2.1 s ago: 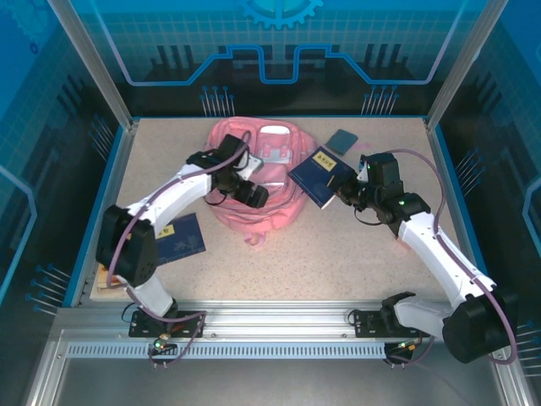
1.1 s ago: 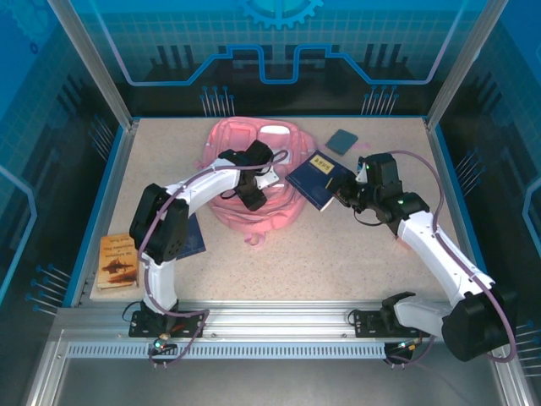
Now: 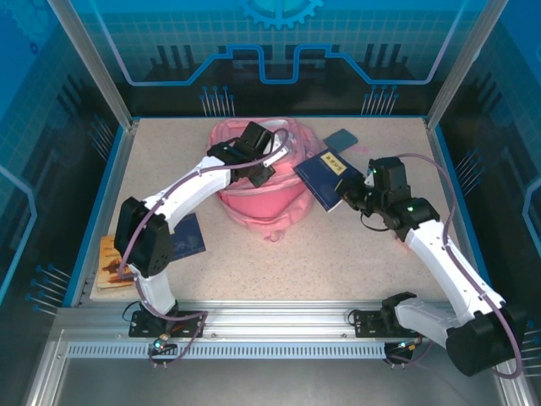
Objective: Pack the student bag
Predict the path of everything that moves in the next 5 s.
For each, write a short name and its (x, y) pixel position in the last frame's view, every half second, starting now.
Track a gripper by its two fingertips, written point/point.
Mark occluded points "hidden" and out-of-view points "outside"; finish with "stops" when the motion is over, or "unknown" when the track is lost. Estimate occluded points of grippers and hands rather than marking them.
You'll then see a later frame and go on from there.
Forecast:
pink backpack: (265, 176) (269, 175) (272, 174) (273, 174) (275, 176) (275, 177) (274, 178) (273, 178) (274, 181) stops
navy book with yellow label: (328, 179) (334, 180) (335, 185) (316, 189) (286, 178) hidden hidden hidden hidden hidden hidden
robot's left gripper: (262, 168)/(263, 169) (266, 144)/(267, 144) (268, 145)/(269, 146) (270, 142)/(271, 142) (273, 144)/(274, 144) (274, 146)/(275, 146) (273, 145)/(274, 145) (272, 145)/(273, 145) (272, 169)/(286, 171) (205, 199)/(231, 190) (181, 229)/(203, 213)
robot's right gripper: (339, 188)/(340, 190) (337, 189)/(339, 190) (353, 196)/(355, 197) (315, 196)/(316, 197) (288, 180)/(289, 182) (276, 173)/(278, 174) (274, 169)/(278, 177) (296, 192)/(301, 199) (341, 201)/(358, 215) (311, 183)/(337, 192) (269, 188)/(295, 192)

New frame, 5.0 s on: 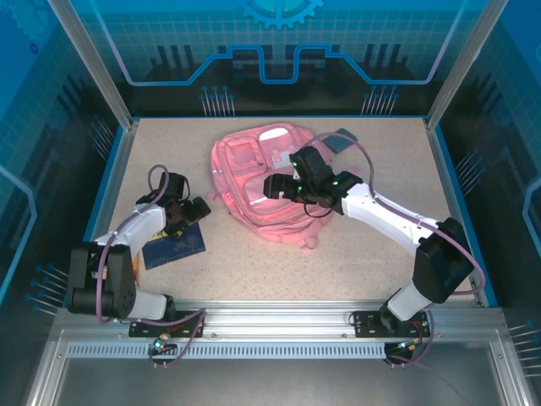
navy book with yellow label: (172, 241) (188, 244) (204, 246) (211, 247) (211, 247) (211, 247) (209, 247) (205, 235) (203, 233) (193, 221) (199, 198)
robot's left gripper: (181, 229)/(203, 213) (206, 231)/(223, 221) (218, 260)/(234, 253) (187, 259)/(204, 244) (189, 266)/(202, 252) (193, 266)/(205, 252) (196, 264)/(207, 250) (203, 247)/(212, 234) (208, 239)/(214, 229) (200, 234)/(201, 232) (204, 185)/(206, 184)
robot's right gripper: (269, 188)/(294, 192) (259, 188)/(285, 191) (251, 197)/(275, 198) (221, 222)/(235, 217) (225, 236)/(233, 232) (229, 239)/(236, 236) (227, 241)/(233, 239) (227, 239)/(233, 238) (226, 240)/(232, 238) (227, 239)/(235, 237) (244, 181)/(265, 184)

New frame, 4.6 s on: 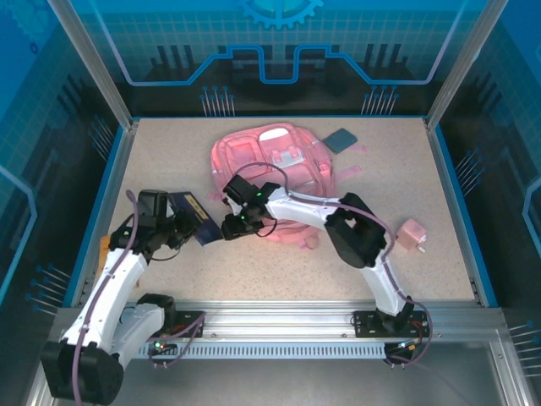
navy book with yellow label: (190, 218) (201, 193) (213, 168) (221, 149) (241, 156) (286, 159) (327, 167) (340, 173) (343, 174) (345, 175) (342, 168)
robot's left gripper: (197, 226)/(199, 224) (209, 178)/(211, 176) (231, 160)/(232, 158) (229, 160)/(229, 158) (222, 181)/(231, 165) (228, 198)/(253, 190) (266, 198)/(289, 207) (277, 199)/(294, 212) (277, 201)/(286, 210) (280, 204)/(283, 207) (271, 166)/(272, 167)
robot's right gripper: (228, 237)/(239, 233) (249, 177)/(268, 183) (244, 159)/(250, 176) (244, 158)/(245, 167) (249, 168)/(250, 169) (301, 162)/(302, 163) (340, 174)/(342, 176) (356, 178)/(358, 180) (355, 181)/(357, 183) (355, 183)/(357, 184) (354, 178)/(356, 179)

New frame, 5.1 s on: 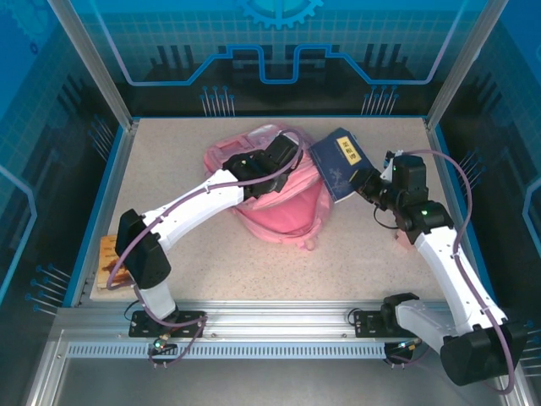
pink backpack: (270, 182) (269, 181) (269, 180) (271, 184) (274, 187) (273, 191) (261, 189) (251, 189) stops
navy book with yellow label: (341, 165) (355, 185) (303, 184) hidden hidden hidden hidden hidden hidden hidden hidden
robot's left gripper: (269, 164)/(270, 165) (268, 161)/(269, 161) (268, 158)/(269, 158) (266, 161)/(268, 162) (267, 161)/(268, 162) (265, 162)/(266, 163) (254, 162)/(256, 162) (249, 181)/(252, 181) (231, 188)/(251, 188) (150, 231)/(175, 211) (122, 249)/(139, 222)
robot's right gripper: (354, 178)/(356, 179) (361, 191)/(363, 193) (308, 186)/(310, 187) (286, 188)/(288, 189) (269, 180)/(273, 184) (275, 183)/(288, 193) (307, 186)/(327, 194) (330, 189)/(355, 197) (308, 178)/(333, 183) (291, 186)/(315, 189) (286, 187)/(311, 190)

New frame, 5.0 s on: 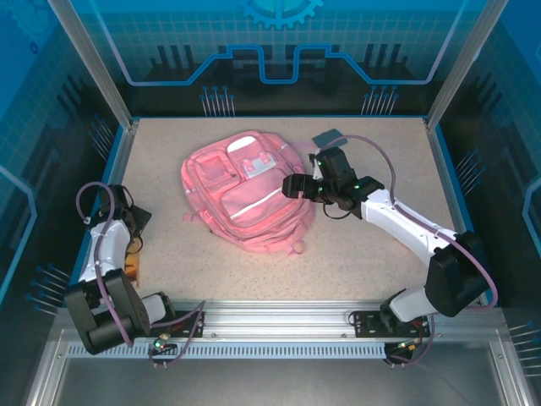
pink backpack: (249, 191) (249, 191) (249, 191) (249, 191) (249, 191) (249, 191) (249, 191) (252, 190) (267, 182) stops
orange paperback book: (118, 261) (142, 260) (165, 258) (185, 257) (186, 258) (186, 258) (187, 256) (189, 253) (196, 239) (198, 236) (207, 237)
robot's left gripper: (123, 248)/(139, 221) (127, 245)/(139, 220) (169, 235)/(185, 214) (194, 252)/(212, 233) (170, 249)/(188, 230) (178, 265)/(186, 255) (178, 266)/(184, 258) (179, 265)/(185, 256) (184, 243)/(192, 235) (182, 241)/(188, 234) (185, 249)/(190, 244)
robot's right gripper: (286, 187)/(311, 190) (285, 186)/(311, 190) (284, 187)/(310, 190) (279, 190)/(303, 193) (237, 202)/(255, 197) (200, 234)/(208, 229) (197, 237)/(204, 232) (210, 235)/(218, 231) (243, 240)/(254, 235) (204, 216)/(215, 211) (219, 228)/(229, 223)

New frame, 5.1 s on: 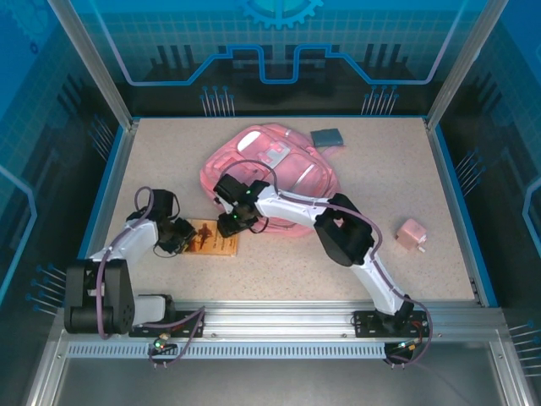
orange paperback book: (209, 238) (213, 238) (217, 238) (218, 238) (217, 233) (217, 225) (218, 216) (221, 198) (226, 174) (231, 150) (260, 153)
robot's left gripper: (187, 244)/(192, 238) (184, 235)/(195, 223) (197, 250)/(204, 241) (199, 247)/(205, 240) (196, 246)/(208, 230) (209, 229)/(221, 209) (219, 216)/(221, 211) (202, 188)/(204, 183) (224, 160)/(225, 155) (226, 155)/(227, 150) (232, 173)/(247, 157)
robot's right gripper: (226, 233)/(236, 229) (226, 234)/(239, 228) (220, 230)/(231, 224) (225, 230)/(229, 228) (224, 224)/(225, 224) (240, 203)/(240, 203) (241, 202)/(244, 203) (248, 184)/(266, 192) (244, 160)/(253, 181) (244, 158)/(246, 169) (287, 161)/(290, 164)

